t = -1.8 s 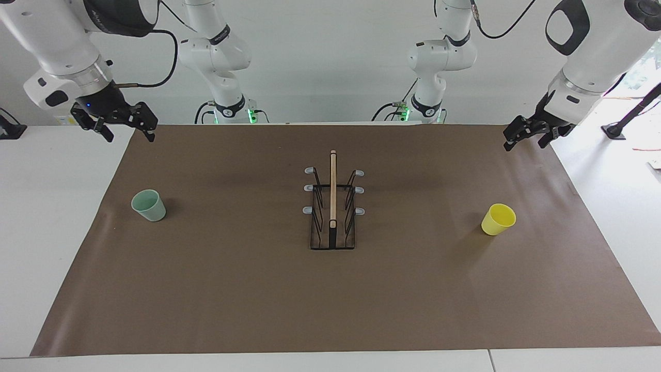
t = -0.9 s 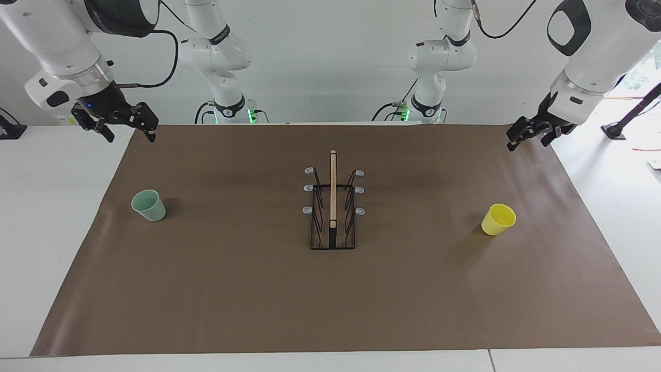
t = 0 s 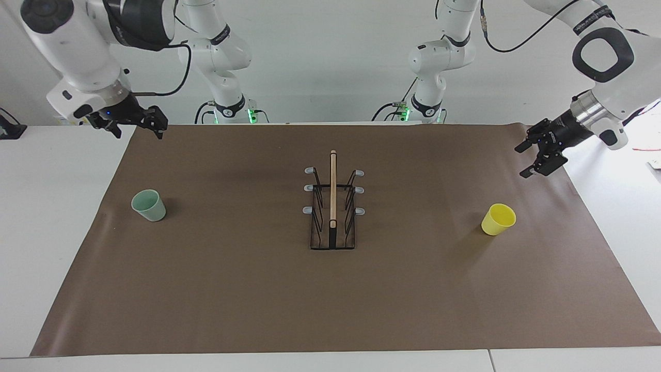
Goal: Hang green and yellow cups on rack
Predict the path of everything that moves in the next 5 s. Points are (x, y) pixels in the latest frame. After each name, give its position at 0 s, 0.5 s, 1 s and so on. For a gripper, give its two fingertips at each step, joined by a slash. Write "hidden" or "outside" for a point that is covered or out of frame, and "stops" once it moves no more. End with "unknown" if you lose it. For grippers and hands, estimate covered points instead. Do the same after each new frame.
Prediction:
yellow cup: (498, 219) (498, 219) (498, 219) (498, 219) (497, 220) (494, 220) (488, 217) (482, 205) (440, 186) (408, 176) (388, 170)
robot's left gripper: (525, 175)/(519, 152) (540, 208)/(523, 182) (543, 228)/(522, 204) (520, 234)/(500, 211) (507, 235)/(487, 213) (497, 236)/(478, 214) (491, 238)/(478, 223) (487, 227)/(479, 211) (440, 202)/(443, 186) (416, 194)/(417, 179) (395, 186)/(398, 172)
robot's right gripper: (120, 136)/(159, 137) (140, 181)/(177, 178) (165, 194)/(190, 176) (178, 209)/(189, 185) (178, 217)/(183, 192) (172, 219)/(174, 194) (162, 220)/(166, 196) (154, 224)/(157, 200) (150, 223)/(154, 199) (147, 221)/(152, 197) (144, 221)/(148, 197)

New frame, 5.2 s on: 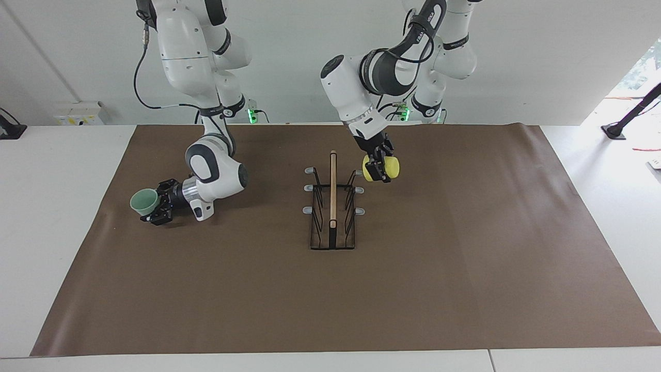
green cup: (148, 204) (147, 202) (147, 200) hidden (174, 184) (215, 160) (266, 147) (296, 150) (305, 155) (308, 164) (316, 167)
yellow cup: (381, 168) (369, 167) (358, 167) (354, 181) stops
robot's left gripper: (389, 184)/(394, 170) (376, 181)/(380, 169) (367, 179)/(372, 166) (368, 179)/(376, 161) (412, 191)/(427, 169) (461, 194)/(484, 177) (498, 187)/(525, 178) (518, 154)/(549, 149) (517, 141)/(549, 138) stops
robot's right gripper: (142, 219)/(147, 198) (137, 217)/(143, 201) (137, 213)/(151, 199) (145, 199)/(167, 188) (164, 190)/(186, 180) (207, 170)/(226, 155) (268, 160)/(282, 139) (312, 161)/(323, 139) (311, 169)/(320, 149) (313, 179)/(323, 159) (320, 181)/(329, 162)

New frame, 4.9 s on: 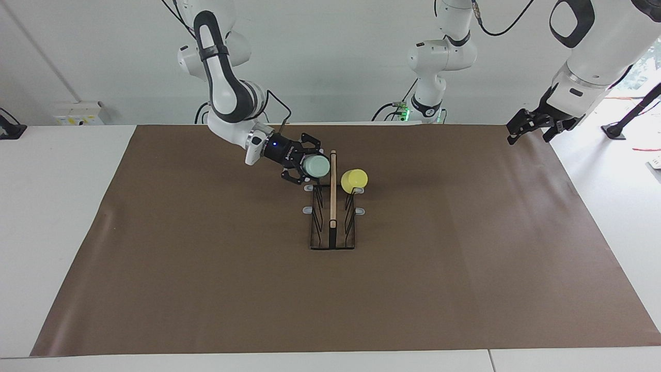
green cup: (316, 166) (313, 172) (313, 176) stops
robot's right gripper: (320, 181)/(330, 162) (318, 186)/(326, 168) (316, 189)/(325, 168) (308, 189)/(320, 164) (284, 191)/(296, 166) (248, 193)/(258, 166) (220, 195)/(232, 166) (192, 193)/(213, 167) (159, 177)/(191, 159) (147, 139)/(184, 132) (135, 136)/(172, 133)

